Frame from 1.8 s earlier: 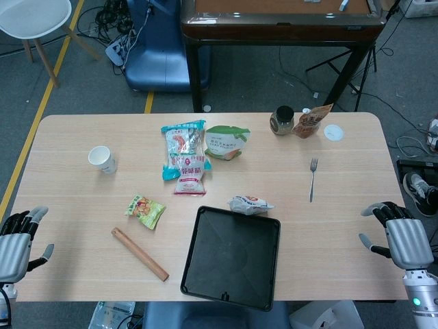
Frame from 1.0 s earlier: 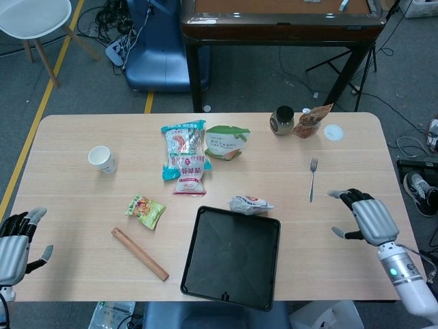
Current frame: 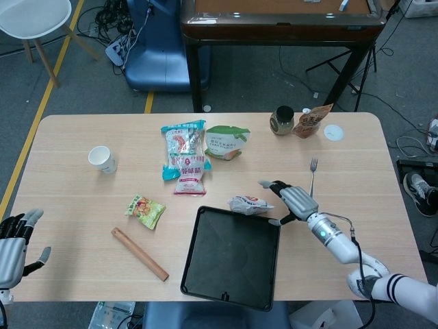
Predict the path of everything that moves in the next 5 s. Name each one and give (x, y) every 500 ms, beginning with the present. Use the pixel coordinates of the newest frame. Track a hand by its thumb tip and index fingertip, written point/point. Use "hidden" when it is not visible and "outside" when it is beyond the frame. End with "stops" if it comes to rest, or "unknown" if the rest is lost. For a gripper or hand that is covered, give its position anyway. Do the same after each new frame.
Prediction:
white snack pouch: (249, 205) (249, 205) (249, 205) (250, 198) (257, 186) (259, 190) (254, 204) (250, 207) (250, 208) (255, 206) (258, 203)
right robot hand: (269, 221)/(259, 182) (259, 221)/(246, 184) (254, 217)/(242, 182) (254, 208)/(242, 185) (262, 198)/(251, 179) (270, 197)/(259, 181) (264, 205)/(253, 195) (255, 211)/(243, 204) (252, 214)/(239, 207) (257, 212)/(244, 205) (260, 210)/(247, 202)

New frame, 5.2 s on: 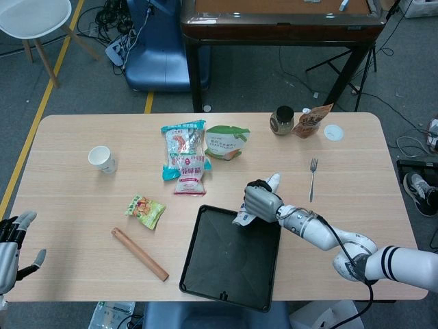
white snack pouch: (257, 201) (251, 204) (250, 203) (254, 201) (255, 200) (255, 200) (251, 188) (244, 186) (235, 192) (239, 204) (238, 210)
left robot hand: (45, 251)/(35, 213) (43, 252)/(33, 214) (40, 253)/(29, 217) (38, 255)/(28, 218) (41, 254)/(31, 217) (46, 252)/(36, 215) (50, 252)/(42, 215) stops
right robot hand: (259, 207)/(246, 199) (253, 210)/(239, 202) (252, 209)/(238, 199) (255, 207)/(242, 197) (256, 206)/(242, 197) (259, 205)/(247, 194) (262, 195)/(253, 181) (256, 196)/(251, 179) (247, 204)/(242, 186) (248, 213)/(242, 191) (259, 212)/(255, 200)

